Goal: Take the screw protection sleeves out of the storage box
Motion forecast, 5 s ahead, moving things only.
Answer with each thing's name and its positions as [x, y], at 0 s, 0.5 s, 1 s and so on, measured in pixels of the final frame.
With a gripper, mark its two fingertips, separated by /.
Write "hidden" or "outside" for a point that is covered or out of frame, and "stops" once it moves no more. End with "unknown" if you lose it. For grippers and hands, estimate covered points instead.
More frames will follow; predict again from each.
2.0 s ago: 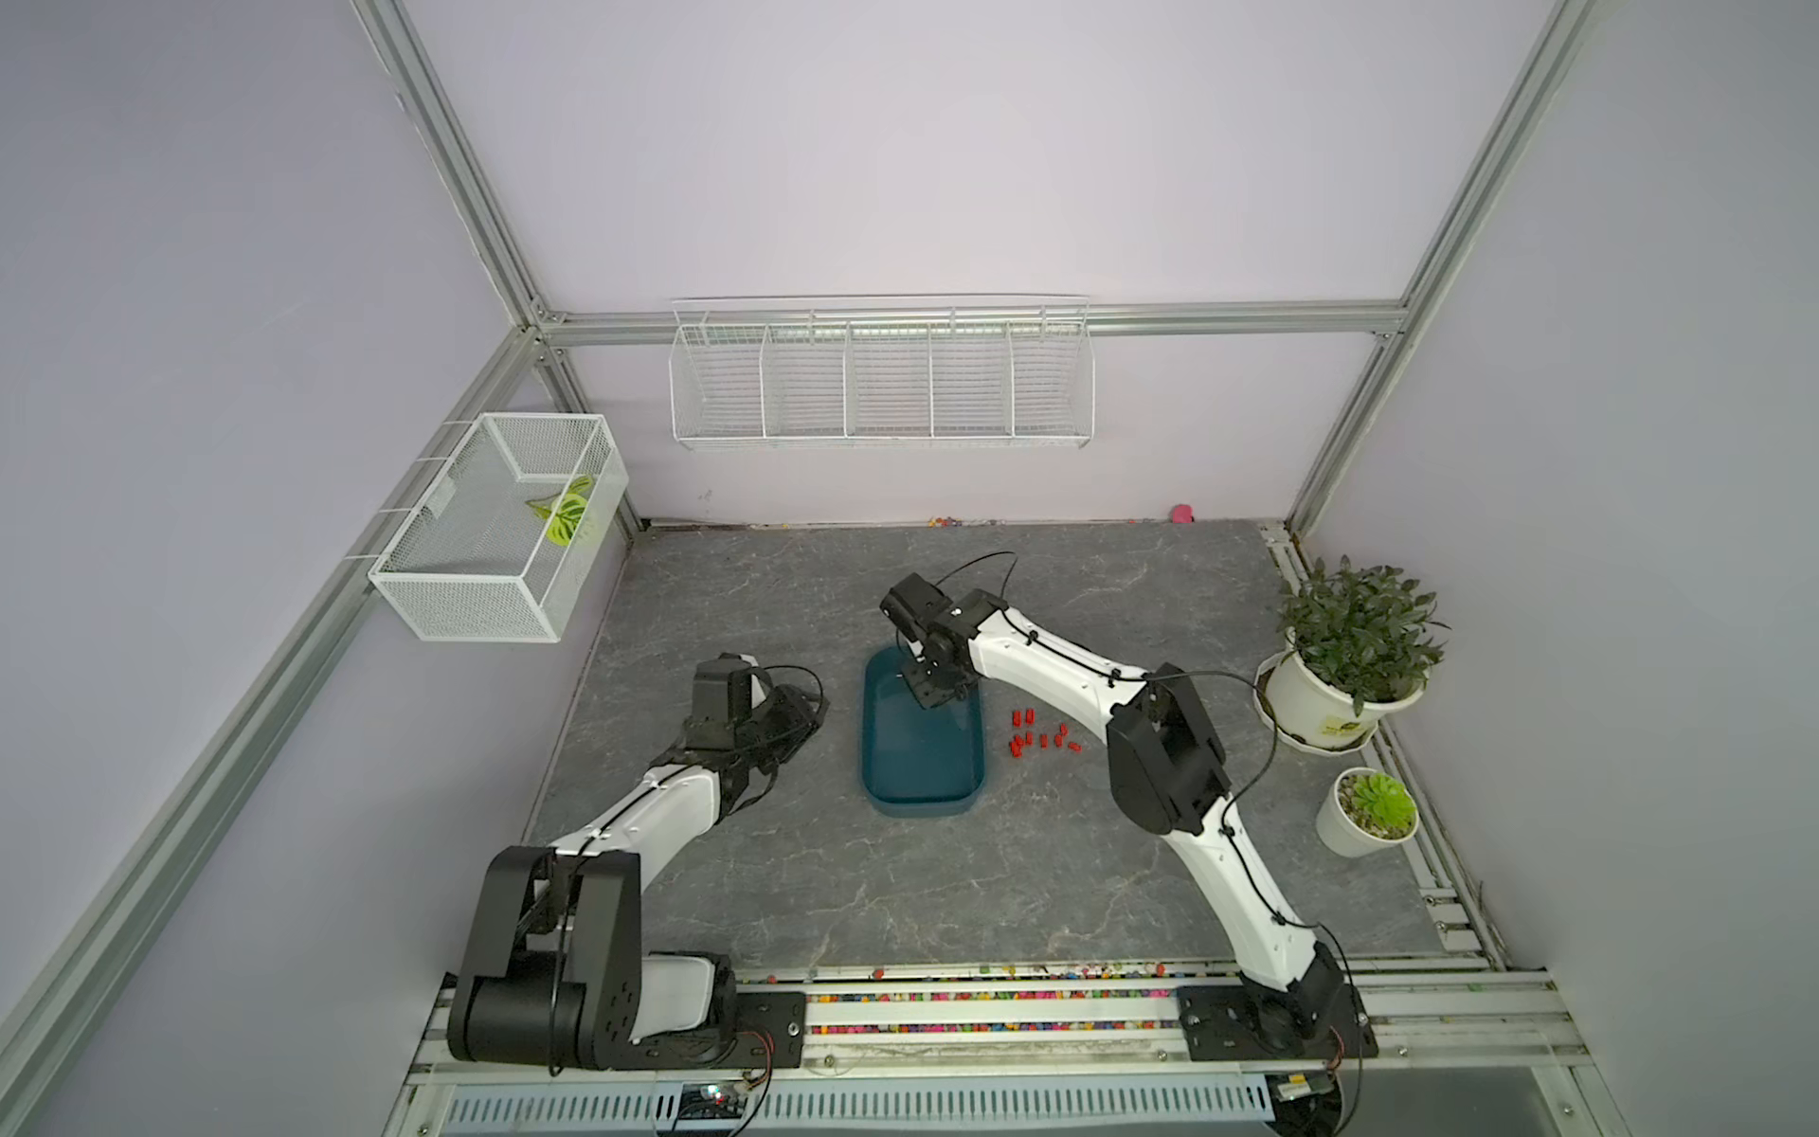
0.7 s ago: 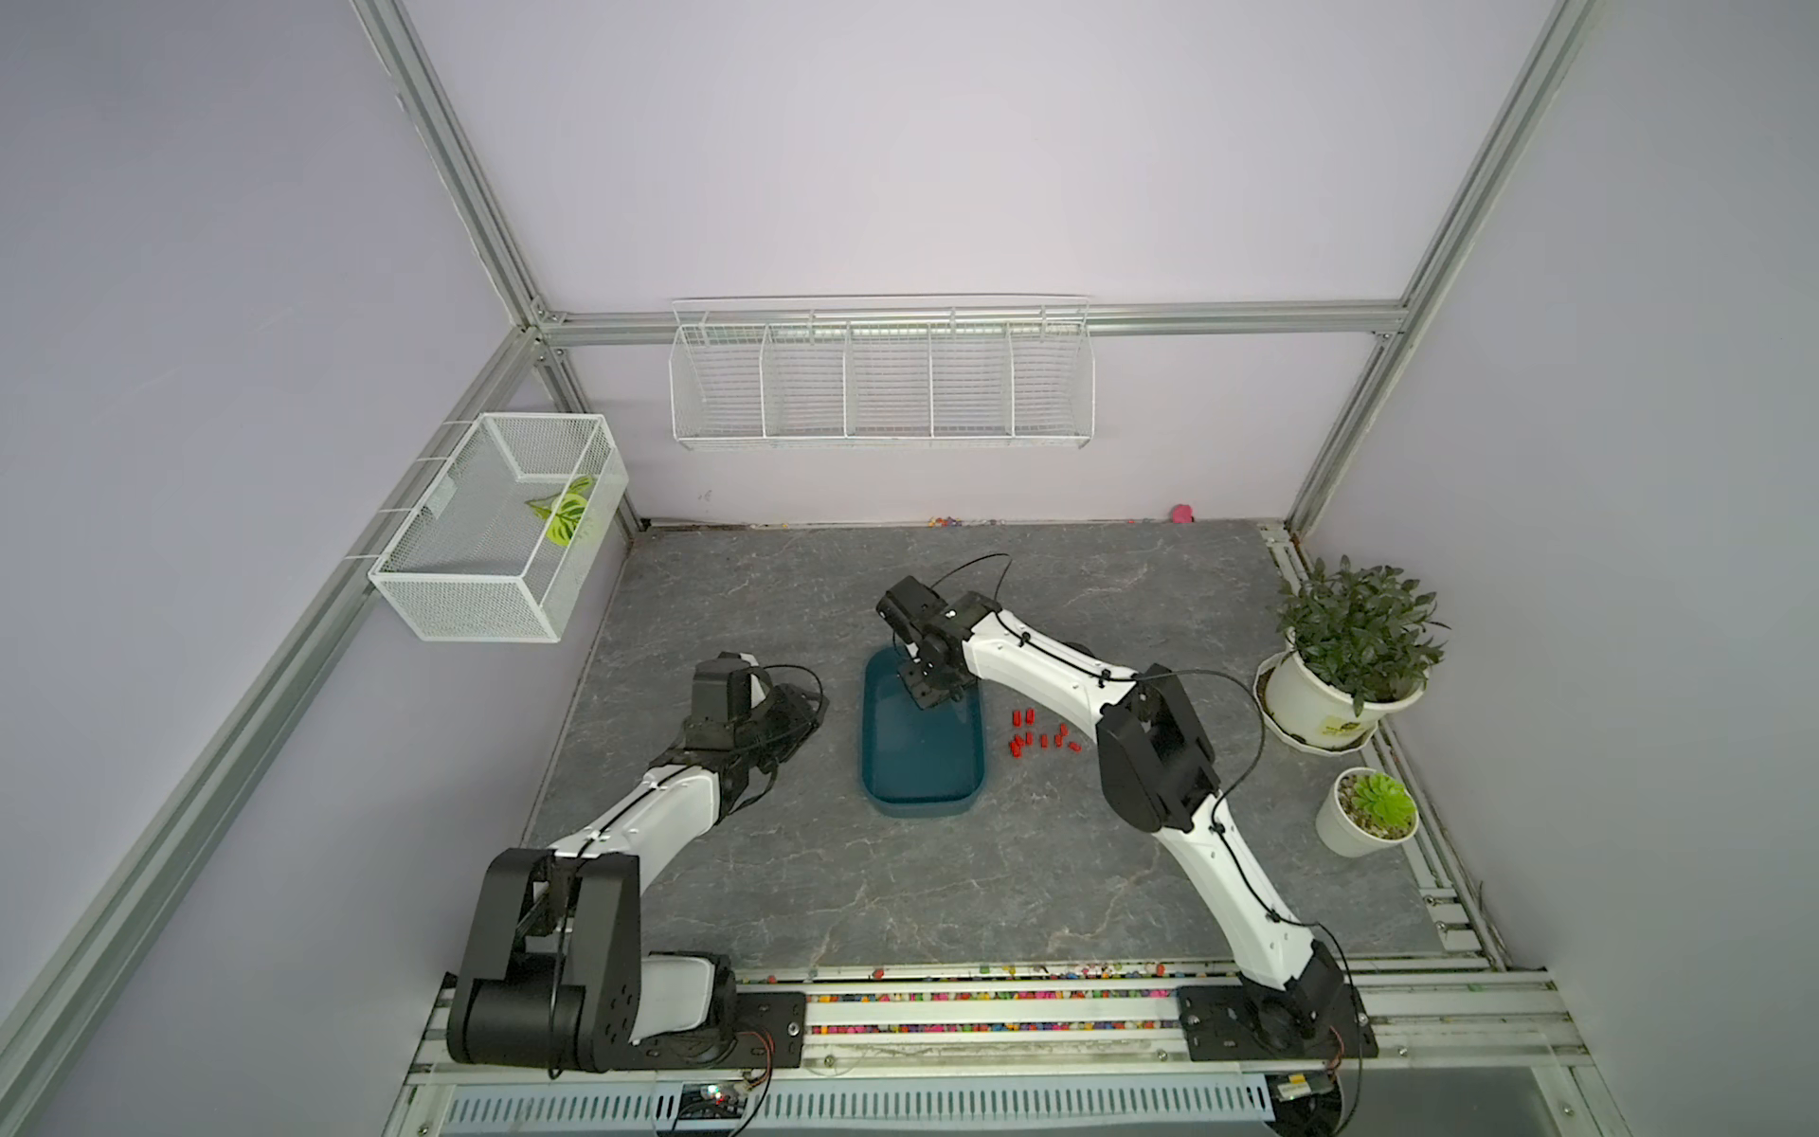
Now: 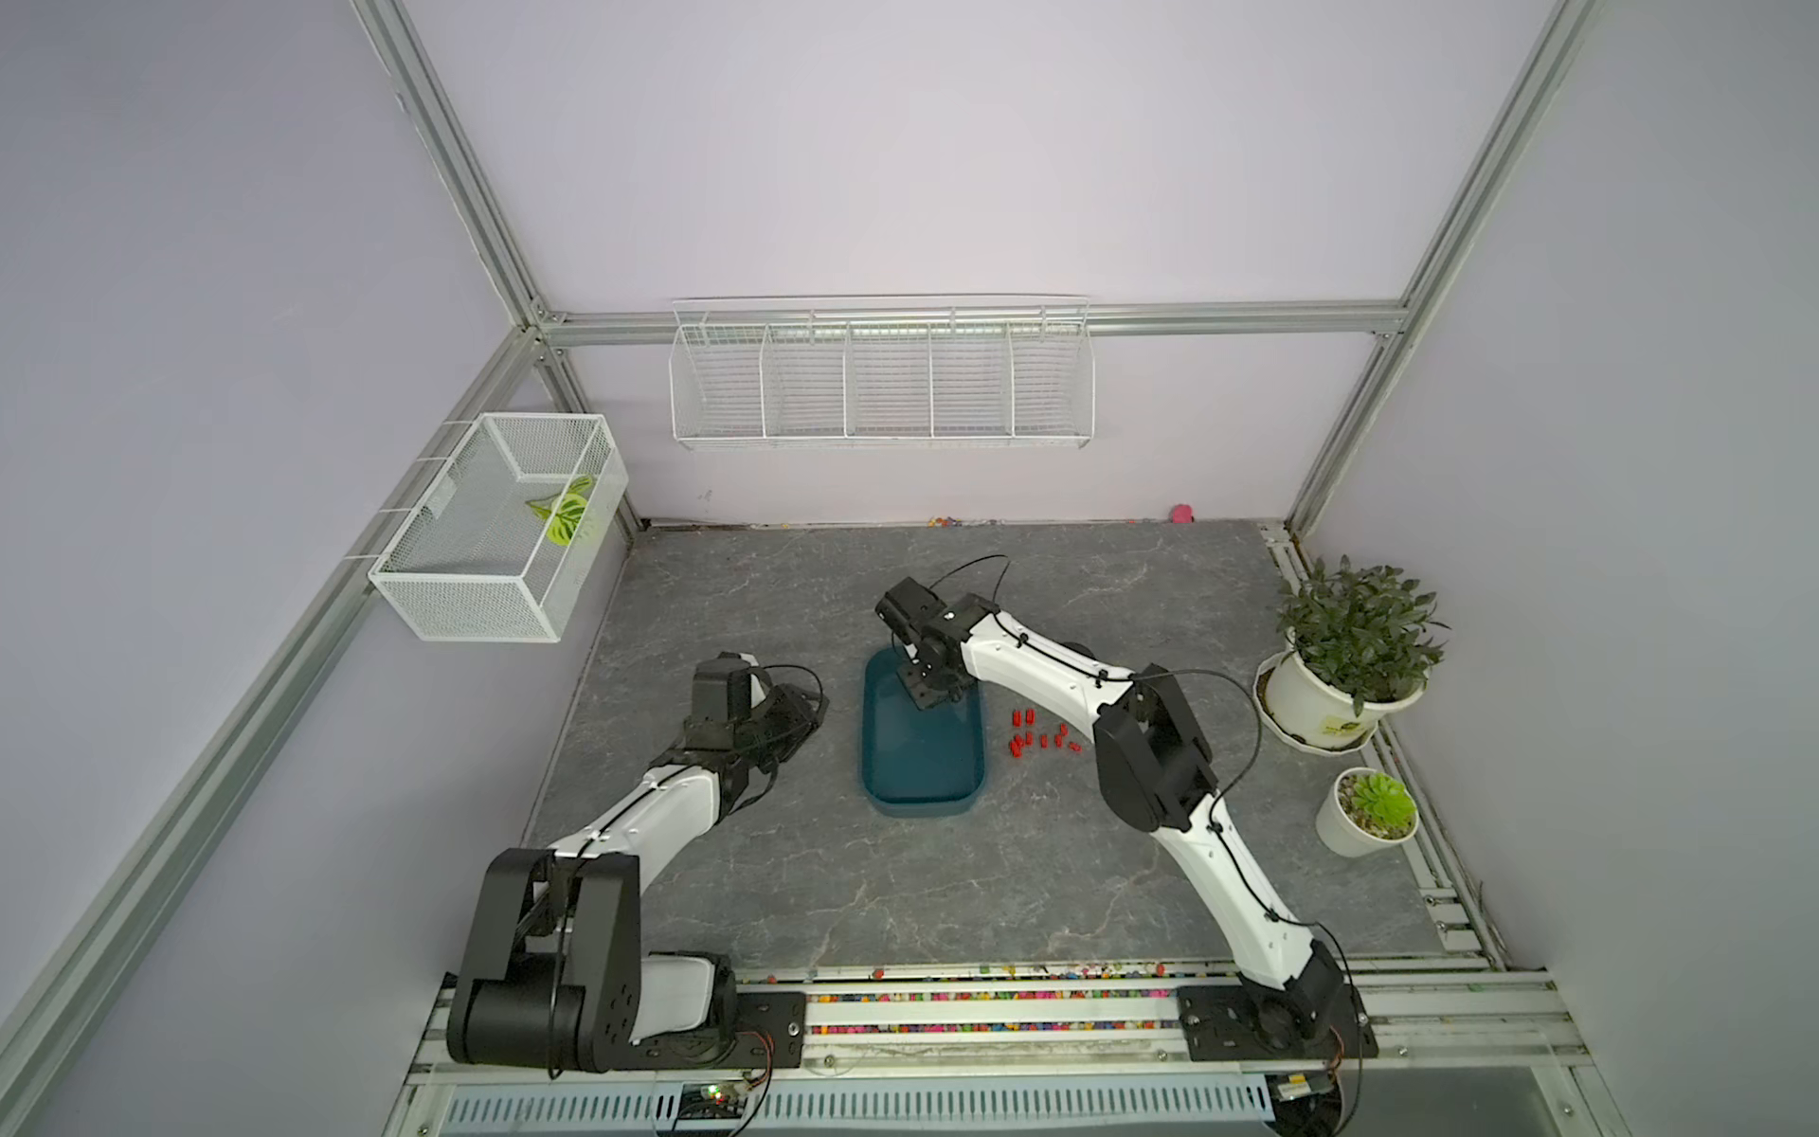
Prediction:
right gripper: [924, 702]/[938, 696] [924, 705]/[938, 699] [922, 699]/[938, 693] [921, 693]/[938, 687] [921, 696]/[938, 690] [923, 698]/[936, 694] [925, 696]/[935, 693] [929, 694]/[935, 691] [932, 696]/[937, 694] [946, 709]/[951, 707] [970, 717]/[976, 714]

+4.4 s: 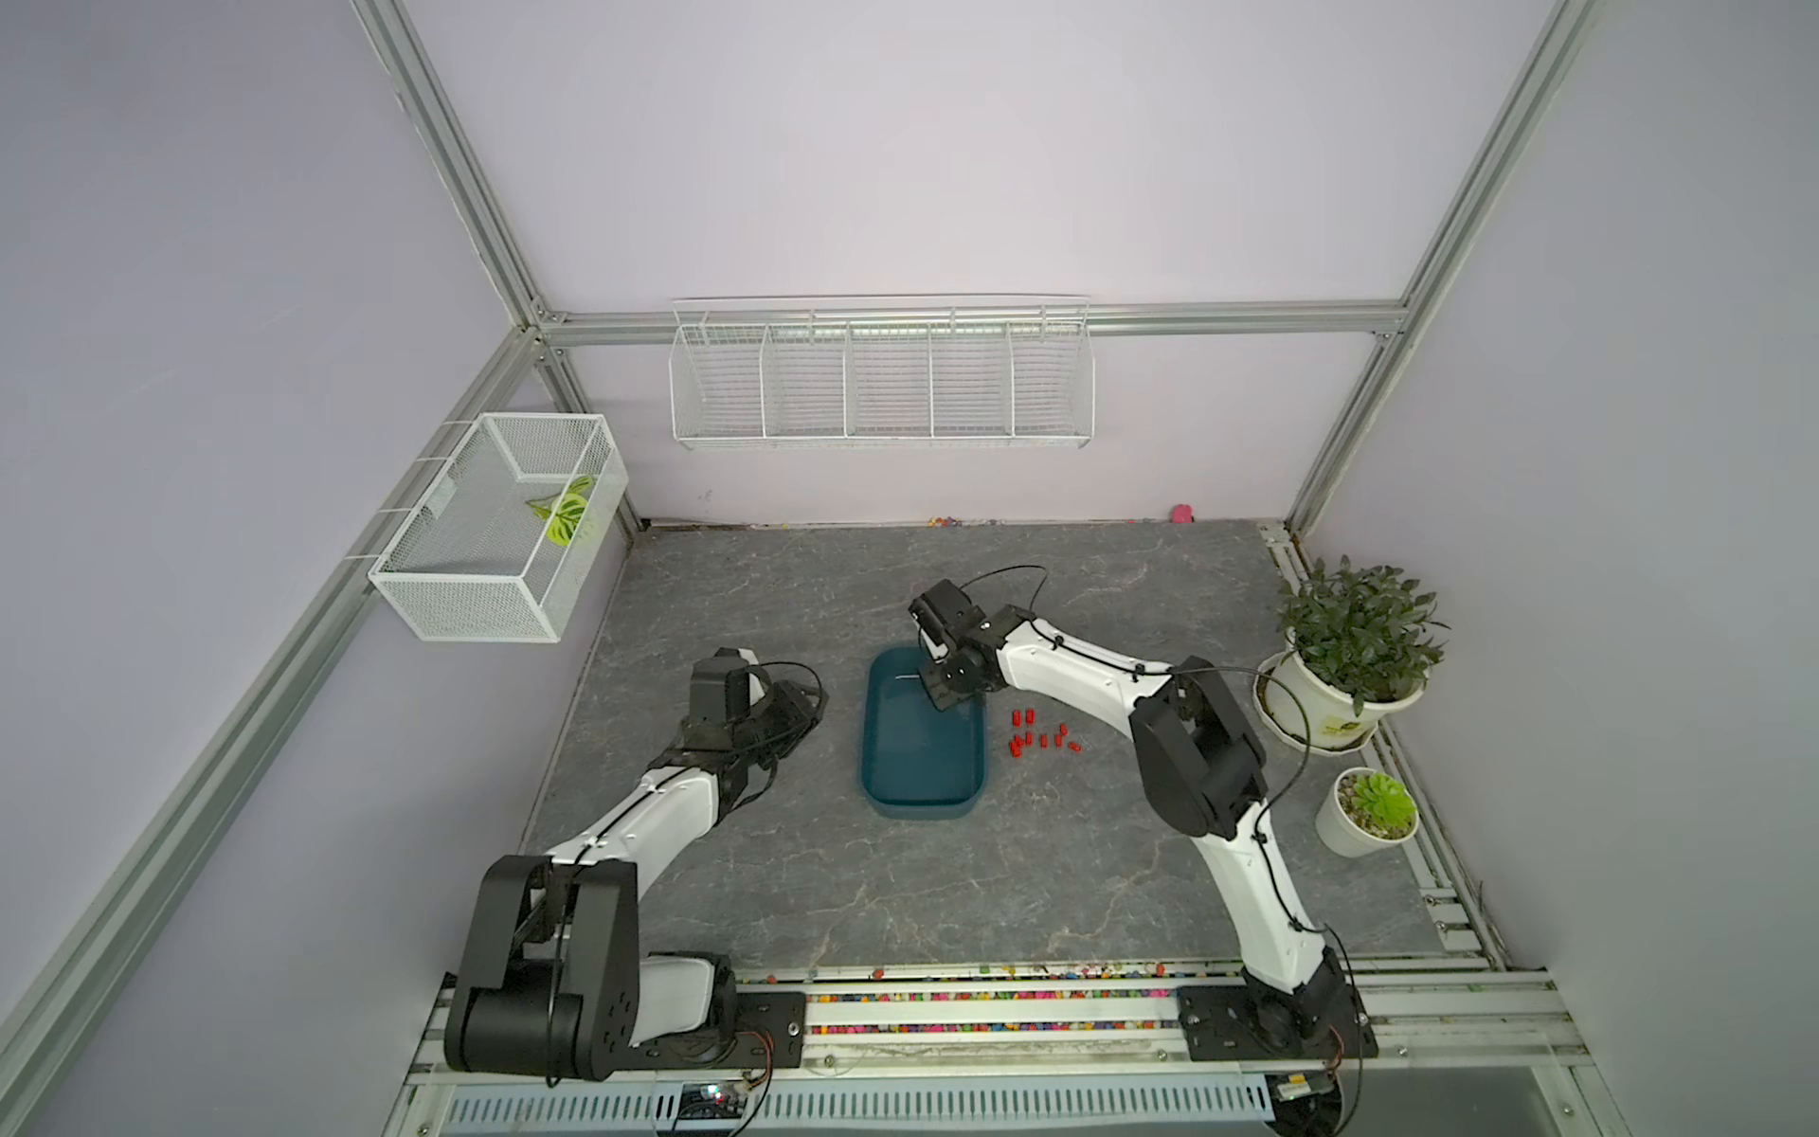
right gripper: [941, 708]/[946, 705] [965, 716]/[971, 713] [990, 723]/[996, 721] [1020, 728]/[1026, 725] [1027, 722]/[1033, 720] [1032, 719]/[1037, 716] [1032, 719]/[1037, 716] [1034, 721]/[1040, 716] [1032, 722]/[1042, 716] [1002, 713]/[1013, 708] [969, 704]/[980, 698]

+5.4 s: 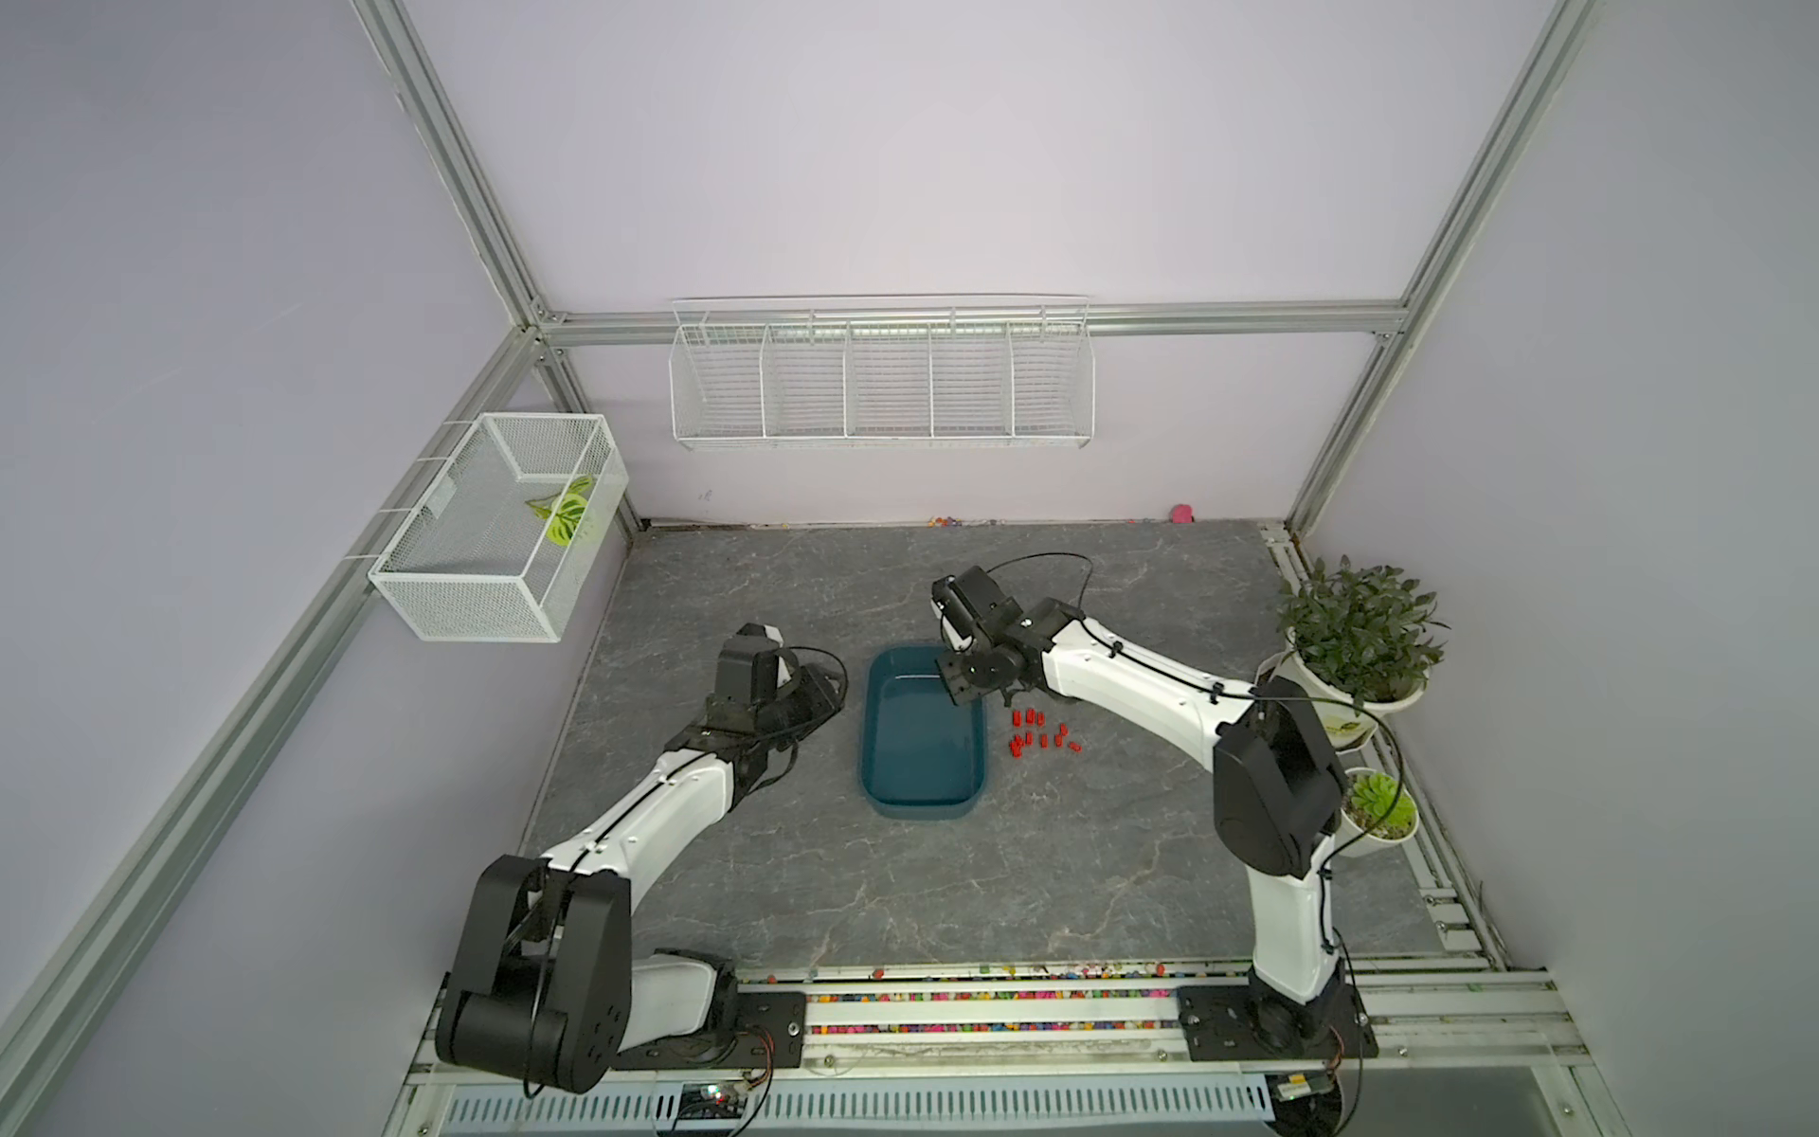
left gripper: [838, 699]/[833, 688] [855, 708]/[850, 694] [863, 703]/[858, 689] [870, 699]/[864, 685] [870, 699]/[864, 685] [870, 699]/[864, 685] [870, 699]/[864, 685] [922, 692]/[921, 678] [964, 701]/[971, 687] stops
right gripper: [955, 699]/[966, 694] [944, 699]/[958, 694] [944, 704]/[959, 697] [944, 708]/[961, 699] [944, 707]/[961, 699] [947, 705]/[961, 700] [949, 708]/[964, 702] [1023, 682]/[1033, 676] [1106, 682]/[1114, 676] stops

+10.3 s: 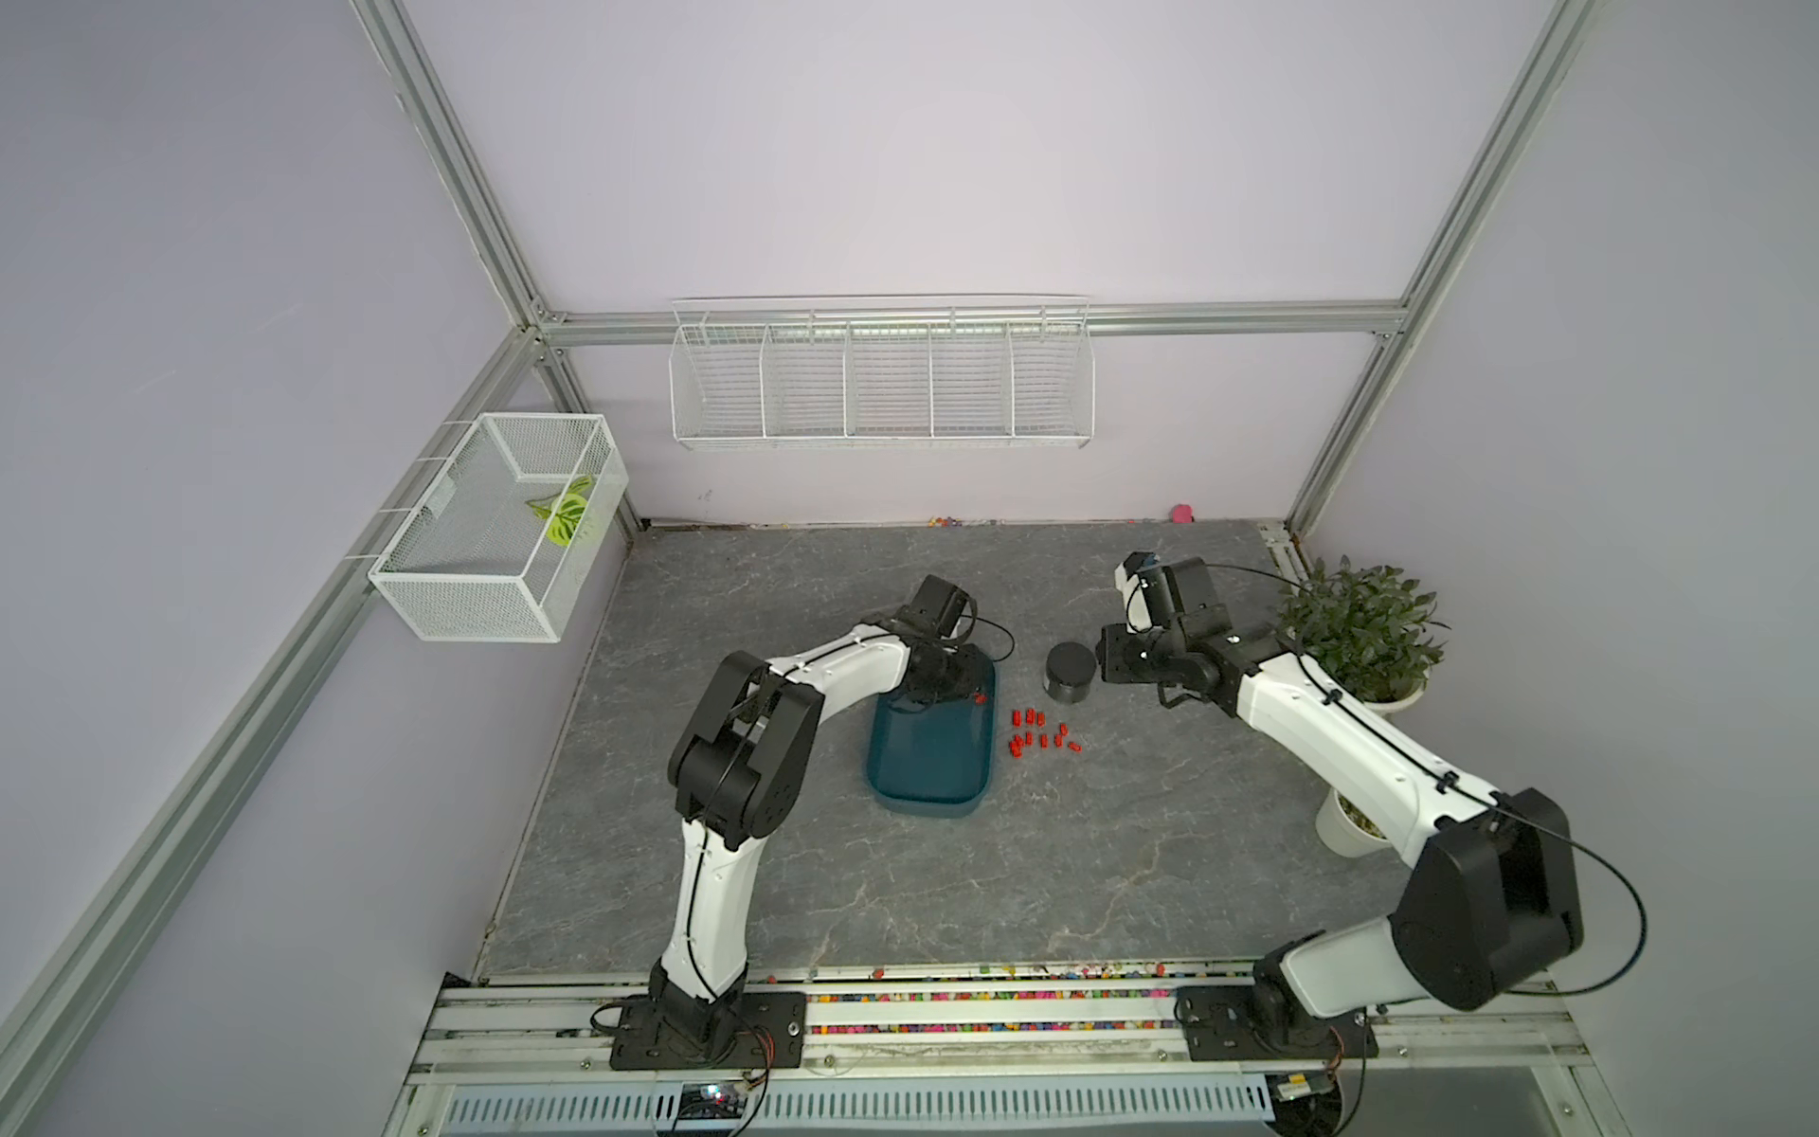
small red sleeve: [975, 694] [982, 682] [1006, 665] [1029, 668] hidden hidden hidden hidden hidden hidden [1049, 705]
left gripper: [972, 696]/[978, 691] [979, 684]/[983, 677] [1003, 668]/[1003, 659] [1032, 676]/[1033, 668] [1049, 693]/[1052, 685] [1051, 708]/[1057, 702] [1049, 708]/[1054, 702] [1046, 710]/[1052, 705] [1044, 713]/[1056, 705] [1048, 704]/[1057, 691] [1040, 695]/[1048, 679]

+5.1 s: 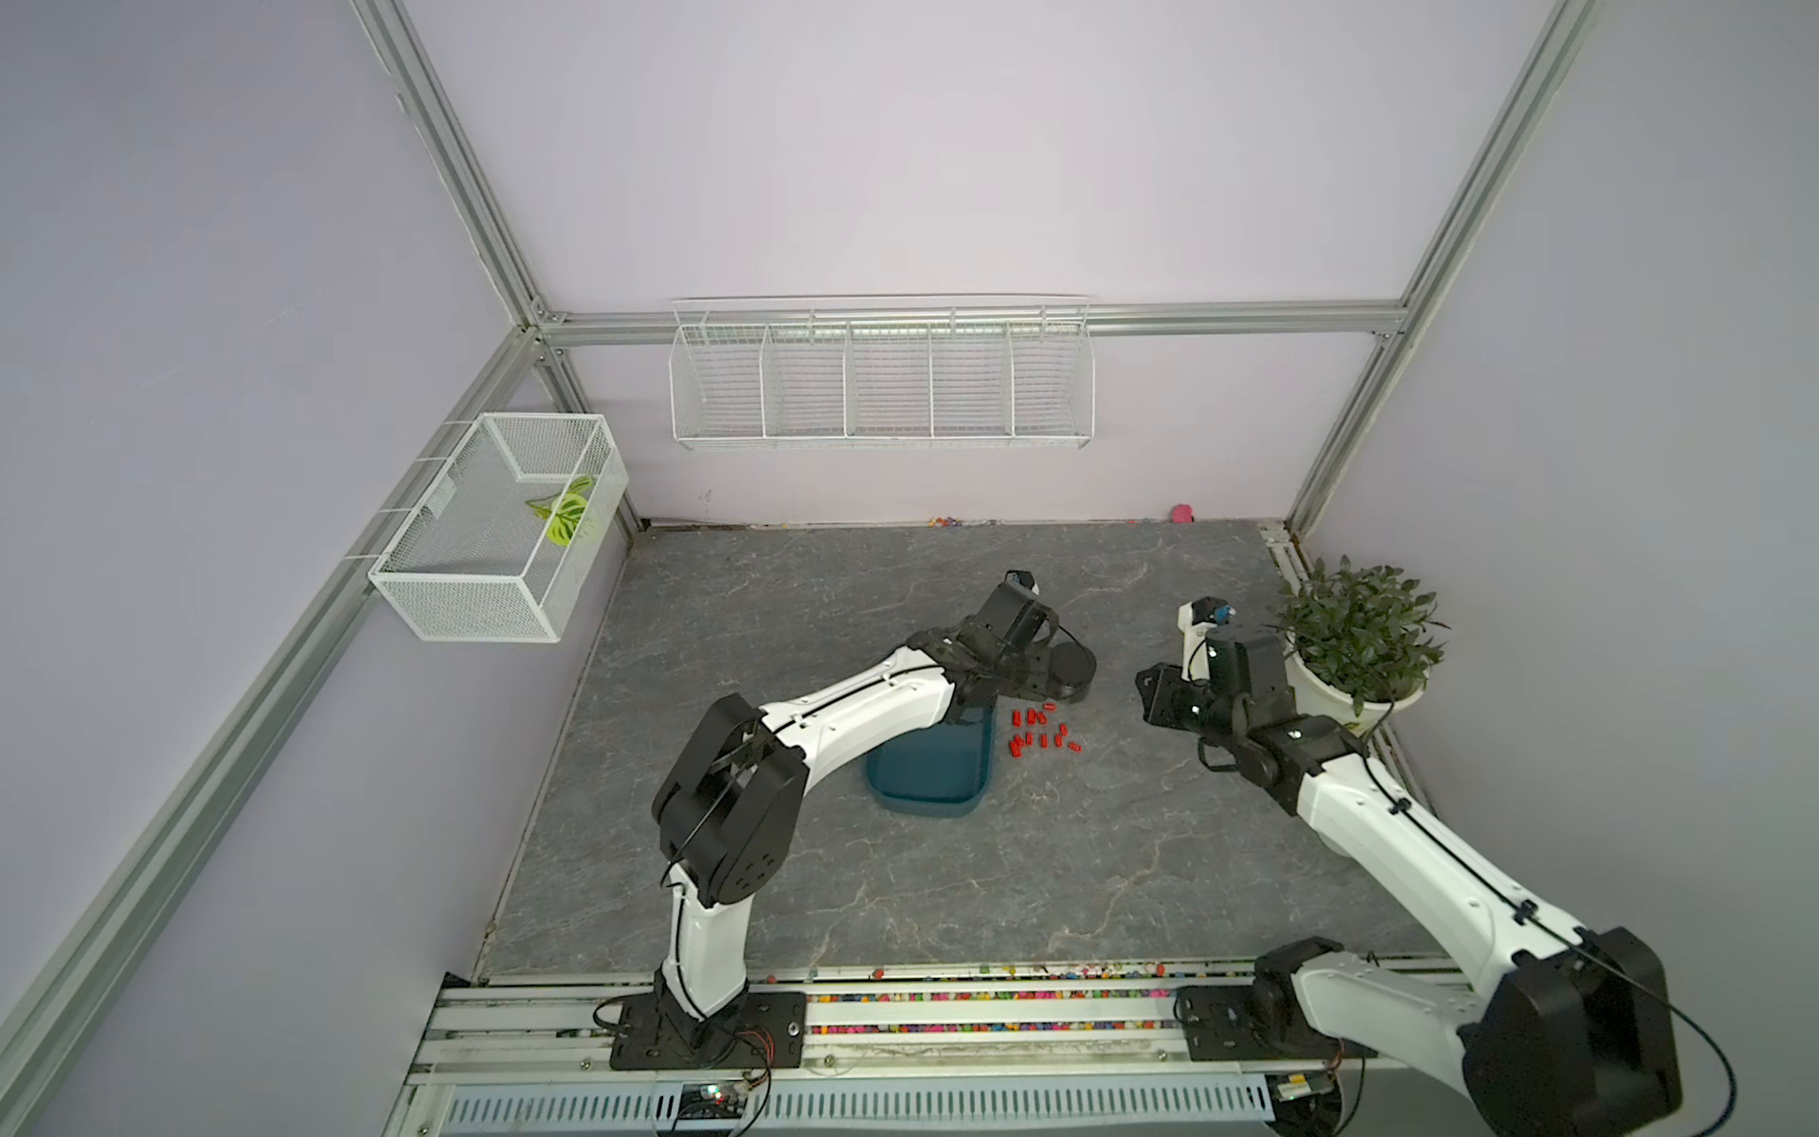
left gripper: [1037, 694]/[1046, 677] [989, 705]/[995, 688] [965, 696]/[970, 679] [969, 682]/[973, 665] [969, 692]/[974, 675] [966, 696]/[973, 679] [966, 694]/[975, 679] [966, 699]/[981, 688] stops
right gripper: [1137, 688]/[1140, 677] [1115, 691]/[1118, 679] [1106, 691]/[1108, 679] stops

